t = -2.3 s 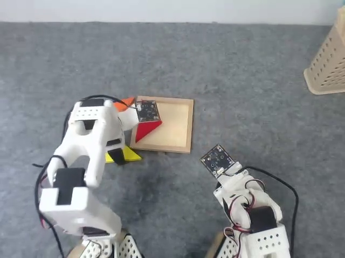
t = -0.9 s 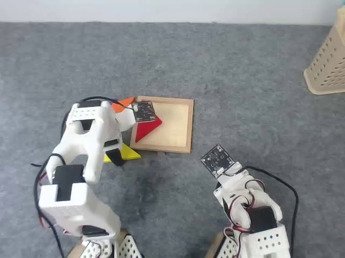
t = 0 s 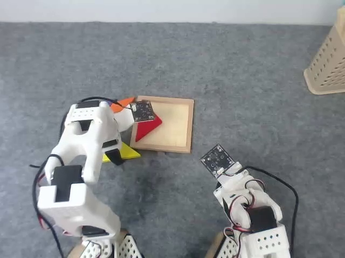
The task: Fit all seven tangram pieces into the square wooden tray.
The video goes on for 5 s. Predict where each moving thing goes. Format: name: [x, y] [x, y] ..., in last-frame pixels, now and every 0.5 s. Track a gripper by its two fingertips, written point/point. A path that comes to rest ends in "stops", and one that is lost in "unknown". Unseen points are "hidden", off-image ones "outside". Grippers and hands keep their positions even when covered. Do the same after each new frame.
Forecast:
yellow triangle: [118, 152] [117, 153] [127, 141] [159, 121] [167, 117] [161, 121] [165, 129] [165, 133] stops
left gripper: [119, 164]/[113, 146] [118, 165]/[112, 147] [127, 155]/[122, 137] [165, 134]/[155, 119] [174, 128]/[163, 113] [163, 133]/[158, 116] [166, 141]/[164, 123] [166, 144]/[164, 126] stops

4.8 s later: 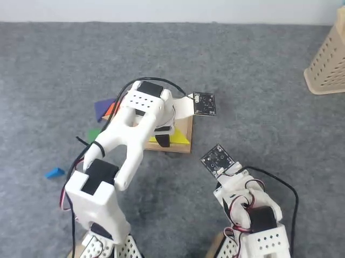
left gripper: [165, 146]/[164, 128] [165, 146]/[164, 128] [164, 143]/[163, 125] [165, 142]/[163, 124] [165, 142]/[163, 124] [169, 142]/[166, 123] [185, 136]/[176, 120] [180, 137]/[172, 122] [180, 131]/[172, 118] [179, 125]/[170, 113] [170, 121]/[160, 110]

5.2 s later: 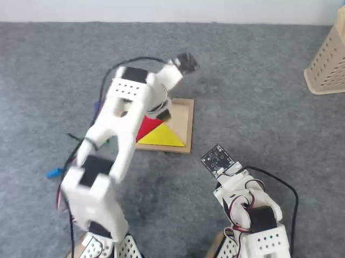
yellow triangle: [162, 137] [162, 137] [162, 137] [162, 137] [162, 137] [162, 137] [160, 146] [158, 155] [153, 169] stops
square wooden tray: [162, 124] [162, 124] [162, 124] [162, 124] [162, 124] [162, 124] [162, 133] [161, 141] [158, 155] stops
red triangle: [147, 121] [147, 121] [147, 121] [147, 121] [147, 121] [147, 121] [147, 129] [146, 136] [142, 149] stops
left gripper: [166, 120]/[156, 109] [135, 118]/[121, 114] [103, 133]/[88, 137] [111, 108]/[95, 112] [110, 115]/[95, 118] [108, 123]/[94, 125] [133, 118]/[119, 119] [158, 114]/[145, 113] [167, 113]/[154, 111] [141, 105]/[128, 103] [124, 106]/[110, 101]

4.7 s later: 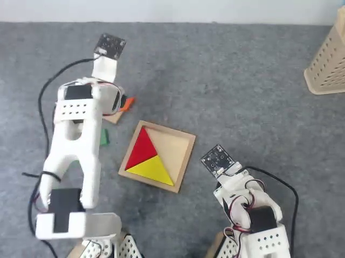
orange parallelogram: [120, 106] [120, 106] [120, 106] [119, 104] [118, 102] [109, 107] [115, 116] [142, 132] [162, 133] [164, 136] [168, 144]
purple triangle: hidden hidden [103, 108] hidden hidden hidden hidden [89, 99] stops
left gripper: [123, 106]/[110, 103] [124, 106]/[110, 100] [125, 107]/[111, 97] [124, 105]/[112, 96] [122, 103]/[114, 97] [113, 108]/[105, 102] [119, 118]/[112, 112] [148, 134]/[140, 128] [168, 139]/[161, 132] [170, 133]/[160, 131] [172, 138]/[163, 138]

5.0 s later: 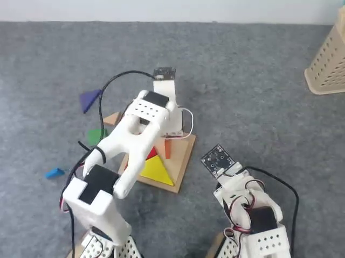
orange parallelogram: [168, 144] [161, 144] [161, 145] [161, 146] [163, 148] [166, 151] [168, 153] [169, 154] [167, 155] [166, 157] [165, 160]
left gripper: [172, 138]/[163, 138] [173, 132]/[156, 132] [163, 137]/[148, 135] [161, 145]/[146, 141] [168, 152]/[154, 146] [172, 153]/[160, 146] [177, 154]/[165, 146] [179, 155]/[166, 147] [175, 155]/[163, 147] [170, 154]/[158, 147] [168, 155]/[157, 149]

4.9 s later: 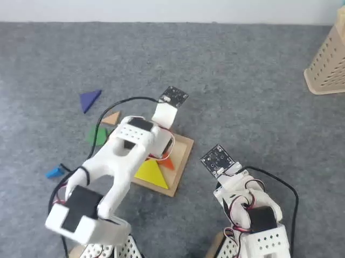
orange parallelogram: [164, 158] [168, 166] [168, 169] [167, 167] stops
left gripper: [166, 153]/[154, 147] [177, 164]/[166, 156] [183, 181]/[174, 171] [145, 157]/[132, 152] [115, 136]/[99, 135] [117, 133]/[103, 129] [119, 130]/[106, 123] [119, 126]/[108, 118] [118, 122]/[108, 115] [114, 116]/[105, 111] [134, 127]/[126, 121]

